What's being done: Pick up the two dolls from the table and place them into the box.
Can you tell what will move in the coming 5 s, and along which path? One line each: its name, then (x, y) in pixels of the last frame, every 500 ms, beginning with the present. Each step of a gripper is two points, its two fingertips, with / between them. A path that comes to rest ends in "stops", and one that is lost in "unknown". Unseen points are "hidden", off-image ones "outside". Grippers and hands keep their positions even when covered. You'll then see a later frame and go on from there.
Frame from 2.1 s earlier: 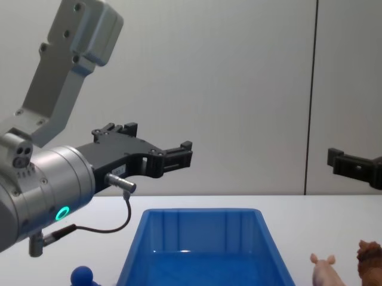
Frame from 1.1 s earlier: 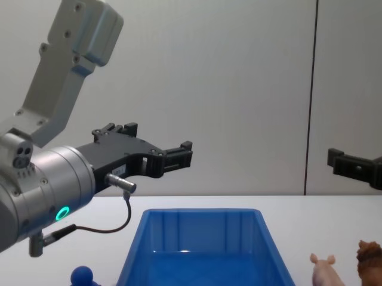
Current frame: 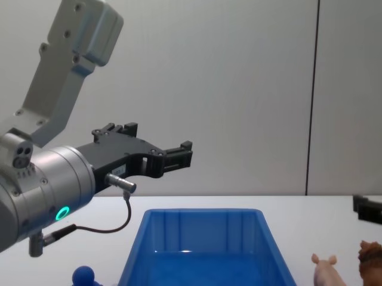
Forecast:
brown toy lion: (378, 275) (378, 275) (378, 275) (377, 275) (375, 258) (365, 218) (319, 193) (258, 208) (205, 269) (204, 268) (202, 268)
right gripper: (358, 207)/(381, 195) (360, 245)/(381, 232) (359, 279)/(381, 263) (367, 283)/(381, 277) (370, 271)/(381, 268) (360, 235)/(376, 227) (313, 209)/(337, 201) (257, 212)/(284, 203) (230, 214)/(272, 203) (259, 220)/(309, 209) (288, 227)/(346, 215)

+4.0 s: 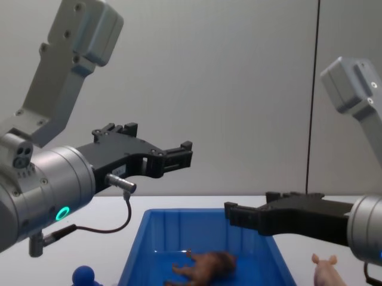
brown toy lion: (205, 269) (204, 268) (202, 268) (202, 268) (202, 268) (202, 268) (202, 268) (202, 268) (201, 266) stops
pink toy pig: (331, 282) (331, 282) (331, 282) (331, 282) (331, 282) (329, 272) (327, 256) (325, 239) (278, 258) (219, 285) (222, 285)
right gripper: (230, 214)/(272, 203) (259, 220)/(309, 209) (288, 227)/(346, 215) (301, 263)/(360, 248) (303, 282)/(359, 273) (303, 278)/(350, 273) (306, 266)/(344, 259) (309, 253)/(337, 246) (269, 236)/(301, 227) (217, 217)/(257, 207) (248, 216)/(296, 205)

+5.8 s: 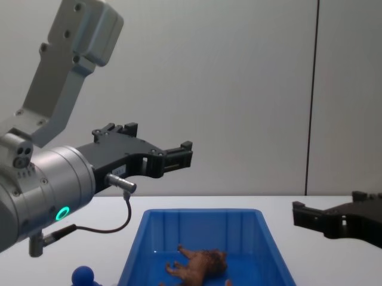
blue toy duck: (85, 284) (85, 284) (85, 284) (85, 284) (85, 284) (88, 269) (91, 251) (94, 232) (138, 183) (178, 163) (210, 160)
left gripper: (133, 135)/(187, 154) (103, 154)/(159, 171) (75, 177)/(131, 193) (59, 216)/(114, 230) (53, 248)/(106, 261) (61, 245)/(104, 255) (71, 233)/(104, 240) (81, 222)/(103, 225) (126, 172)/(145, 176) (166, 151)/(185, 156) (197, 140)/(218, 146)
right gripper: (298, 214)/(358, 202) (305, 213)/(366, 202) (312, 213)/(373, 201) stops

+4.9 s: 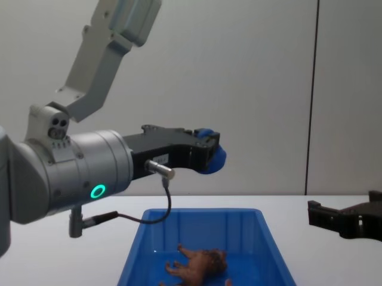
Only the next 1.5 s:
blue toy duck: (208, 153) (215, 191) (223, 229) (230, 267)
left gripper: (197, 141)/(215, 146) (196, 137)/(226, 146) (195, 134)/(237, 147) (194, 130)/(248, 147)

